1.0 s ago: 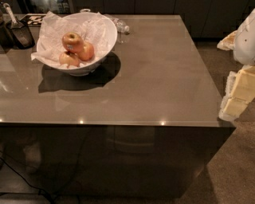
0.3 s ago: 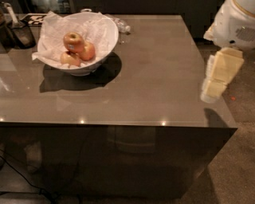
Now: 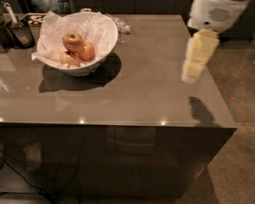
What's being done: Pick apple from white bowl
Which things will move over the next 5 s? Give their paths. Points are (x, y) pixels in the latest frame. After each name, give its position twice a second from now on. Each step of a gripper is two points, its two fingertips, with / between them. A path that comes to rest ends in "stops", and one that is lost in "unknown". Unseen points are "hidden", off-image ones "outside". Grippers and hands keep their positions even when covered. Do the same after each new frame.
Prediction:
robot gripper: (188, 80)/(192, 57) (175, 69)/(179, 45) (163, 62)/(168, 39) (148, 54)/(153, 31) (133, 45)/(138, 23) (117, 39)/(121, 17) (103, 38)/(106, 16) (92, 37)/(95, 16) (83, 37)/(86, 17) (79, 40)/(83, 20) (75, 43)/(79, 24)

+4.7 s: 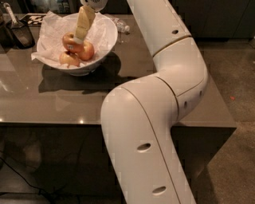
red apple with sticker: (73, 42) (73, 42) (73, 42) (73, 42) (73, 42) (73, 42) (73, 43) (74, 43) (72, 40) (70, 35) (65, 26)
robot gripper: (78, 41)/(82, 22) (73, 44)/(78, 25) (71, 49)/(76, 30) (70, 53)/(75, 34) (67, 55)/(72, 37) (67, 55)/(72, 37) (68, 54)/(72, 39) (69, 53)/(73, 41) (67, 49)/(71, 38) (64, 43)/(68, 32) (60, 35)/(64, 23)

